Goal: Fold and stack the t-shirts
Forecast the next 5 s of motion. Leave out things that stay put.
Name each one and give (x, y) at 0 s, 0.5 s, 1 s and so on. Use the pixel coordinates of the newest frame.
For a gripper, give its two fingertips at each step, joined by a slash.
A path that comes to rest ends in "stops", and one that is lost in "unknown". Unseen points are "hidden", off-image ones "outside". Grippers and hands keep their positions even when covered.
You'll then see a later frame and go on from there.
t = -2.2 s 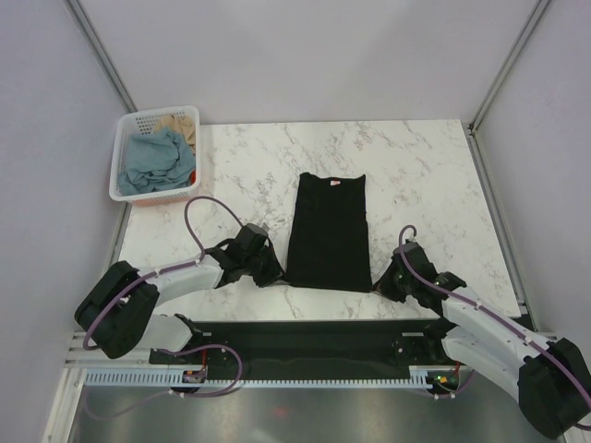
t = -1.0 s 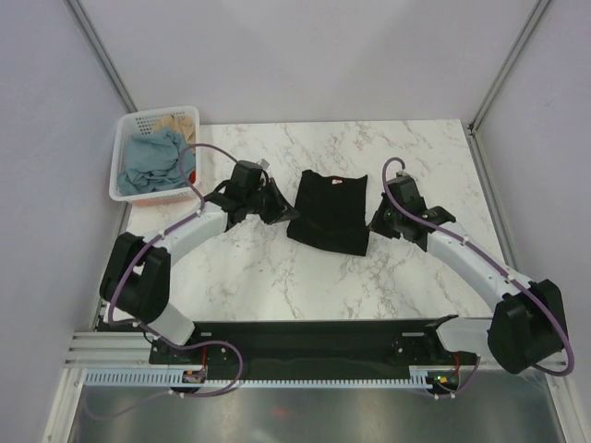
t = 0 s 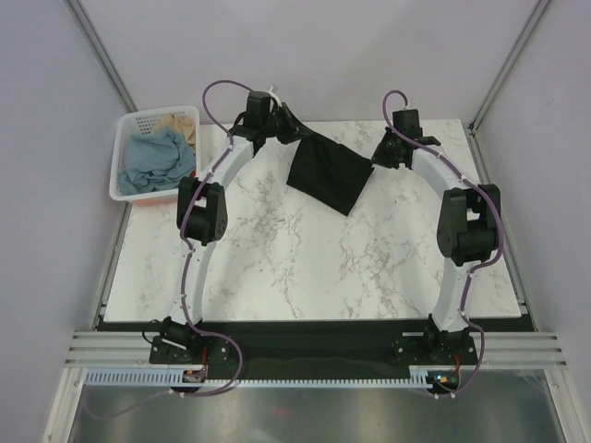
black t-shirt: (330, 173) (330, 173) (330, 173) (330, 174) (330, 176) (329, 201) (328, 220) (328, 220) (328, 220) (326, 217) (325, 214)
robot's left gripper: (311, 134)/(311, 134) (311, 142)/(316, 137) (288, 153)/(296, 147) (291, 172)/(299, 168) (296, 178)/(296, 178) (288, 214)/(288, 214) (276, 236)/(283, 231) (282, 235)/(291, 229) (290, 236)/(290, 236) stops
robot's right gripper: (374, 161)/(374, 161) (375, 162)/(379, 164) (370, 166)/(385, 175) (358, 191)/(371, 198) (348, 200)/(356, 203) (356, 226)/(356, 226) (367, 240)/(377, 242) (326, 192)/(333, 192) (310, 192)/(318, 189) (301, 190)/(304, 188) (292, 183)/(299, 181)

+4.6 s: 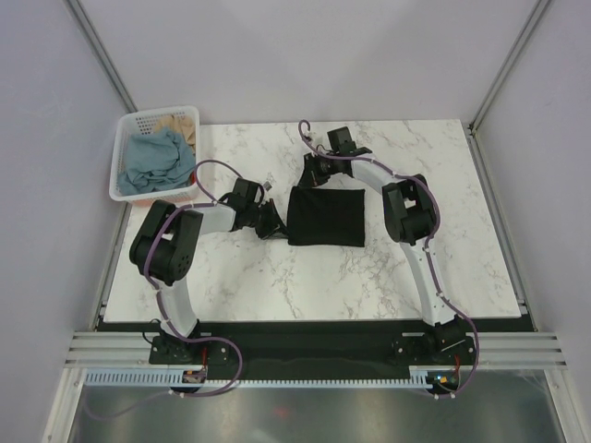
black t-shirt: (326, 216) (324, 213) (324, 213) (324, 213) (324, 213) (324, 213) (324, 213) (324, 213) (324, 213) (331, 207) (375, 181)
robot's left gripper: (291, 236)/(291, 236) (288, 236)/(294, 233) (282, 216)/(288, 212) (299, 190)/(304, 186) (288, 178)/(293, 174) (290, 173)/(292, 171) (295, 180)/(295, 180) (291, 189)/(291, 189) (291, 175)/(293, 173) (281, 201)/(285, 198) (281, 218)/(286, 216)
robot's right gripper: (299, 188)/(299, 188) (293, 179)/(302, 176) (336, 156)/(351, 157) (357, 187)/(371, 190) (352, 196)/(365, 198) (353, 201)/(366, 203) (353, 202)/(366, 204) (350, 201)/(363, 204) (353, 201)/(356, 202) (358, 193)/(358, 193) (401, 173)/(401, 173)

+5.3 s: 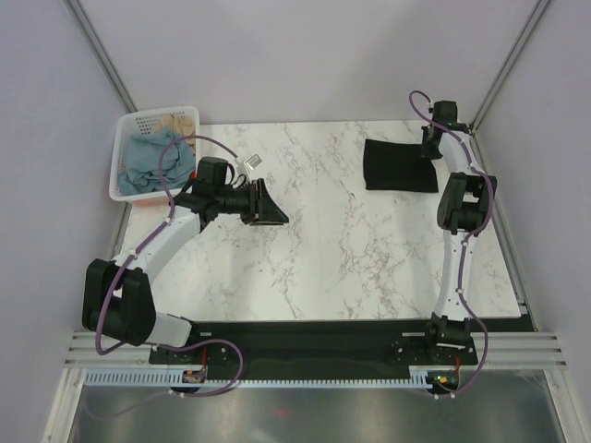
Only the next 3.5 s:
black t-shirt: (400, 166) (418, 154) (430, 147) stops
robot's left gripper: (283, 221)/(288, 220) (287, 226)/(291, 225) (284, 223)/(290, 222) (281, 219)/(288, 219) (274, 201)/(283, 203) (262, 200)/(276, 209) (254, 219)/(268, 231) (254, 222)/(268, 233)
robot's right gripper: (428, 159)/(428, 159) (447, 142)/(447, 142) (458, 137)/(458, 137) (444, 134)/(468, 133) (475, 91)/(508, 102) (395, 206)/(423, 217) (390, 221)/(413, 230) (394, 202)/(417, 209)

